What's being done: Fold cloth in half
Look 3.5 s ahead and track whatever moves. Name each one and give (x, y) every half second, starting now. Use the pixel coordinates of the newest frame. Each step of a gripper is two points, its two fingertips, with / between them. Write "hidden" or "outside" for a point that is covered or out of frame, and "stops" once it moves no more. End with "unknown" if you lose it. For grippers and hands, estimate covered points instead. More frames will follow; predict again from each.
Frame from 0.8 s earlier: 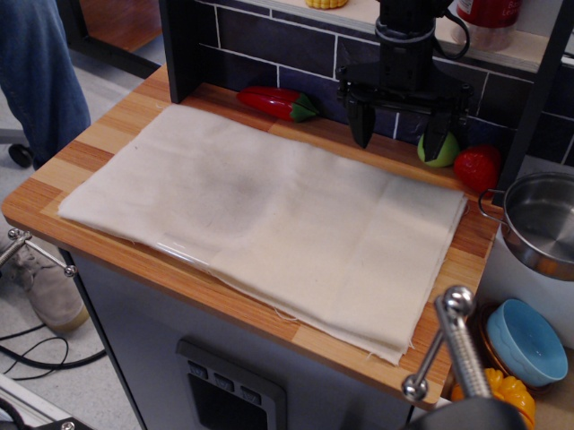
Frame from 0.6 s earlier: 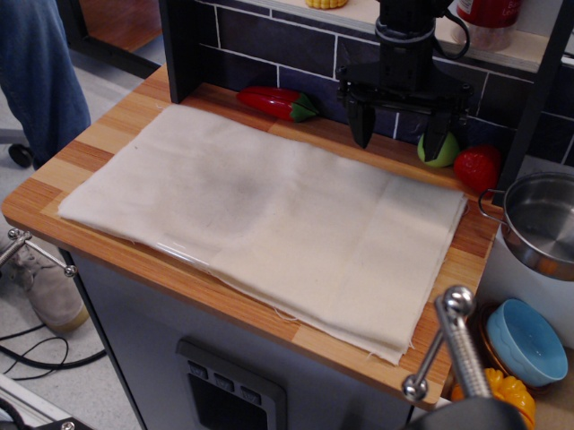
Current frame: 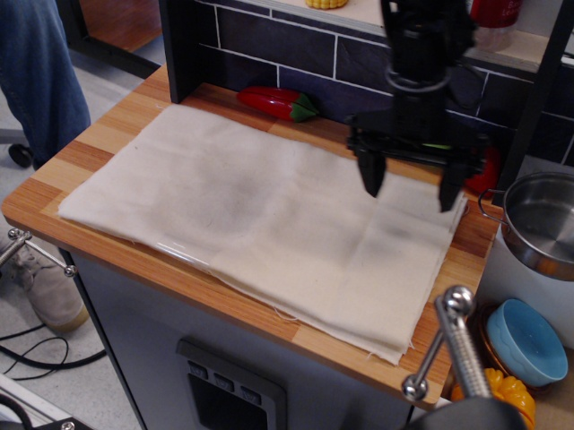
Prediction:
cream white cloth: (271, 220) (271, 220) (271, 220) (273, 222) (263, 221) (231, 203) (203, 165) (184, 133)
black robot gripper: (374, 197)/(445, 211) (400, 227)/(472, 246) (411, 250)/(481, 274) (403, 263)/(464, 286) (394, 263)/(427, 274) (357, 199)/(379, 204) (267, 109)/(285, 108) (187, 40)/(202, 34)

